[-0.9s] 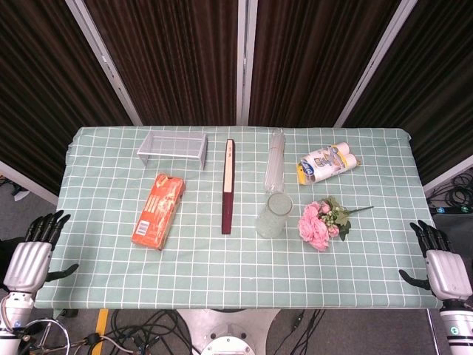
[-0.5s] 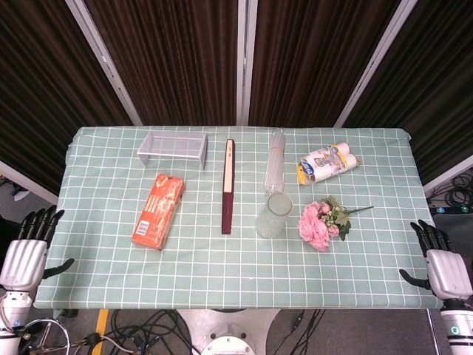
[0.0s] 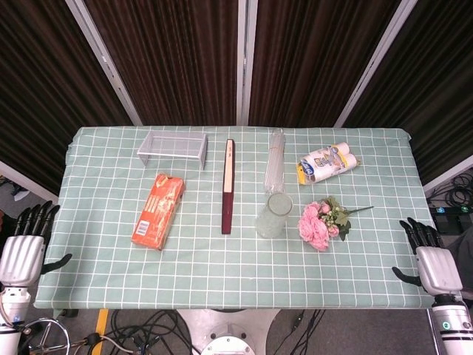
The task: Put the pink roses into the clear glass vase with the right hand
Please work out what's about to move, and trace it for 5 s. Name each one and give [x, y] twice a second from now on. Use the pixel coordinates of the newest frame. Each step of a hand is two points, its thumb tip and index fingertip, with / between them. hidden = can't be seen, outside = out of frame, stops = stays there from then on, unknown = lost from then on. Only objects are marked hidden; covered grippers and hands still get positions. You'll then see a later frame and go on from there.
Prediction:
pink rose bouquet: [326, 223] [326, 223] [326, 223] [324, 223] [327, 219] [338, 202] [334, 185] [316, 177] [304, 181] [294, 189] [281, 200]
right robot hand: [393, 268]/[401, 221] [367, 249]/[363, 204] [339, 233]/[326, 192] [324, 234]/[310, 199] [328, 227]/[317, 200] [343, 214]/[336, 184] [347, 200]/[339, 164] [336, 196]/[326, 160] [324, 199]/[313, 166] [311, 208]/[298, 167] [305, 220]/[290, 156]

